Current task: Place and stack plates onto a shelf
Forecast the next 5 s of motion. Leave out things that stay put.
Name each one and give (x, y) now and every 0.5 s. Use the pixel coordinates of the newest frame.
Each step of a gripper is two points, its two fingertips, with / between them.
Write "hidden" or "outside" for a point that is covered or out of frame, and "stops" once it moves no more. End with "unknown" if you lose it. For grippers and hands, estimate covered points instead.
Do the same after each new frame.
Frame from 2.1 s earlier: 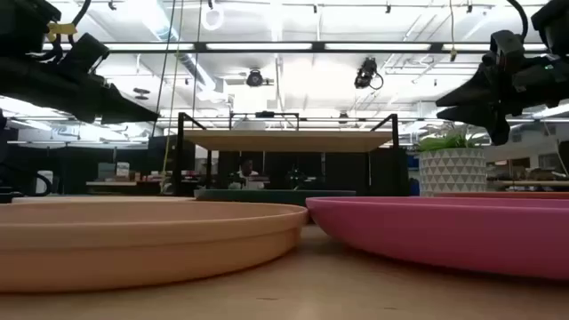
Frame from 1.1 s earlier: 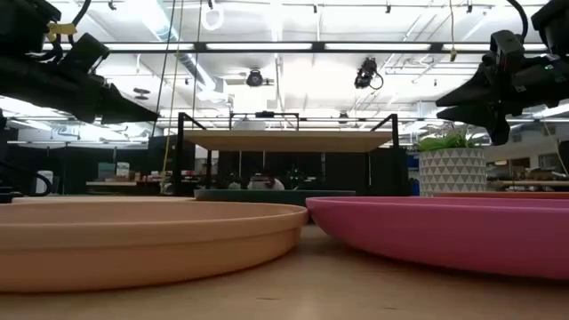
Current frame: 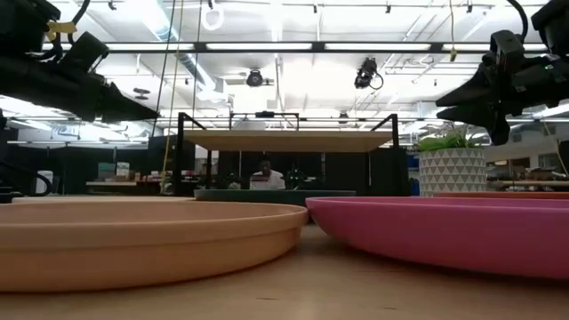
dark green plate: (275, 204) (275, 204) (275, 204) (275, 204) (275, 204) (275, 204) (275, 204) (276, 191) (283, 128) (298, 76) (342, 70)
robot's left gripper: (156, 115)/(158, 116) (160, 93)/(163, 81) (161, 70)/(160, 51) (156, 55)/(155, 37) (175, 28)/(177, 10) (181, 35)/(184, 19) (181, 34)/(184, 18) (182, 34)/(184, 18) (182, 34)/(184, 17) (183, 20)/(184, 2) (189, 28)/(192, 11)
robot's right gripper: (435, 106)/(437, 117) (435, 106)/(437, 116) (432, 83)/(432, 96) (428, 63)/(428, 79) (401, 91)/(405, 101) (362, 135)/(370, 143) (339, 170)/(358, 183) (330, 202)/(352, 214) (341, 197)/(341, 198) (341, 92)/(342, 94) (379, 75)/(380, 76)

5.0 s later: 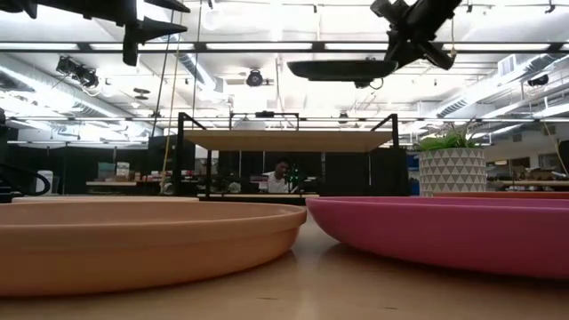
dark green plate: (342, 70) (335, 109) (333, 120) stops
light peach plate: (105, 212) (105, 212) (105, 212) (105, 212) (105, 212) (105, 212) (103, 205) (92, 174) (227, 44) (244, 99) (239, 116)
robot's left gripper: (189, 28)/(192, 11) (194, 11)/outside (195, 11)/outside (199, 36)/(200, 18) (105, 105)/(93, 84) (81, 182)/(58, 180) (56, 216)/(33, 219) (52, 148)/(50, 148) (230, 5)/(230, 4) (241, 85)/(241, 85) (236, 105)/(236, 105)
robot's right gripper: (379, 75)/(380, 76) (364, 116)/(366, 117) (365, 110)/(373, 115) (360, 51)/(365, 58) (362, 26)/(365, 33) (360, 21)/(362, 28) (358, 19)/(361, 27) (356, 17)/(359, 24) (357, 19)/(360, 26) (355, 16)/(358, 23) (354, 15)/(358, 23)

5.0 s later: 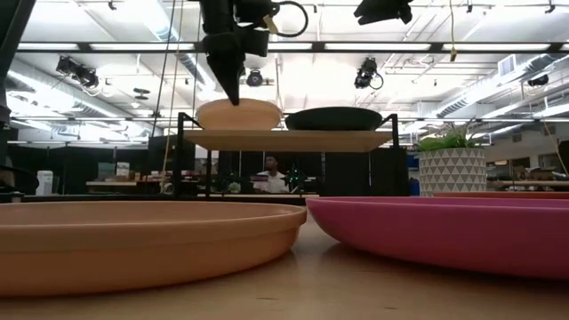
blue plate: hidden hidden hidden hidden hidden hidden (29, 18) (232, 39) (320, 68) (332, 84) (336, 100)
robot's left gripper: (236, 105)/(236, 105) (242, 87)/(242, 80) (131, 17)/outside outside outside outside (19, 56)/(17, 54) (248, 66)/(248, 66) (292, 83)/(293, 83) (298, 93)/(299, 92) (297, 105)/(298, 104)
robot's right gripper: (354, 15)/(358, 23) (354, 16)/(358, 23) (354, 14)/(357, 22) (354, 14)/(357, 22) (353, 12)/(357, 21) (353, 12)/(357, 21) (352, 12)/(356, 21) (354, 15)/(358, 24) (367, 4)/(372, 13) stops

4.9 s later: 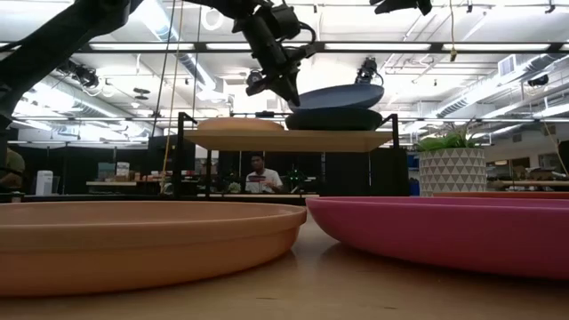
blue plate: (336, 99) (335, 110) (335, 111) stops
robot's left gripper: (297, 105)/(298, 105) (297, 103)/(304, 98) (306, 68)/(303, 62) (332, 86)/(329, 87) (332, 110)/(328, 112) (330, 112)/(328, 115) (309, 81)/(307, 74) (295, 40)/(289, 28) (275, 40)/(268, 23) (244, 42)/(242, 27) (219, 11)/outside
robot's right gripper: (369, 4)/(374, 12) (369, 4)/(374, 12) (369, 4)/(374, 12) (369, 4)/(374, 12) (369, 3)/(374, 12) (369, 3)/(374, 12) (369, 4)/(374, 12) (375, 6)/(379, 15) (380, 12)/(382, 22) (416, 32)/(411, 46) (439, 102)/(420, 112)

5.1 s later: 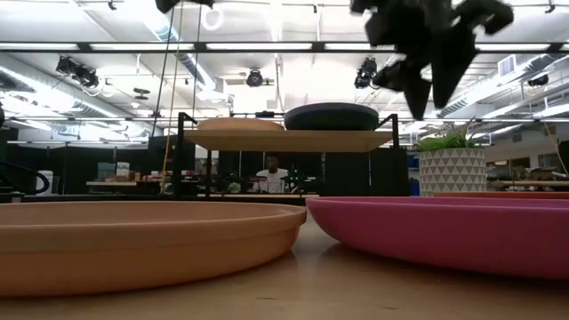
red-orange plate: (525, 207) (525, 207) (525, 207) (514, 169) (489, 131) (411, 97) (333, 62) (330, 112) stops
pink plate: (476, 234) (476, 234) (476, 234) (444, 247) (418, 258) stops
peach rimmed plate: (117, 245) (117, 245) (117, 245) (79, 243) (49, 242) stops
robot's left gripper: (214, 5)/outside outside outside outside outside outside outside outside outside (201, 39)/(200, 21) (268, 86)/(281, 61)
robot's right gripper: (441, 113)/(420, 122) (456, 178)/(428, 183) (451, 202)/(436, 204) (446, 189)/(443, 189) (422, 109)/(419, 111) (371, 59)/(371, 60) (359, 75)/(360, 75) (356, 108)/(358, 110) (366, 102)/(369, 106) (357, 45)/(358, 49) (369, 0)/(370, 5)

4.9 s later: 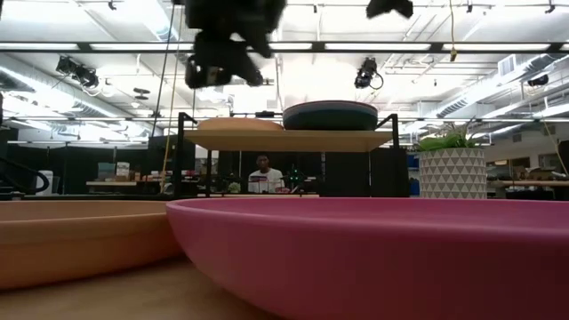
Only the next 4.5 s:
pink plate: (418, 258) (418, 258) (418, 258) (418, 258) (439, 165) (392, 114) (326, 78) (324, 95) (330, 105) (331, 107)
robot's left gripper: (253, 79)/(262, 55) (299, 130)/(320, 109) (322, 165)/(340, 151) (311, 218)/(329, 213) (326, 202)/(328, 201) (326, 78)/(327, 77) (284, 75)/(285, 74) (285, 96)/(286, 96) (292, 103)/(296, 100) (276, 53)/(279, 46)
robot's right gripper: (366, 11)/(367, 15) outside outside outside outside outside outside outside outside outside

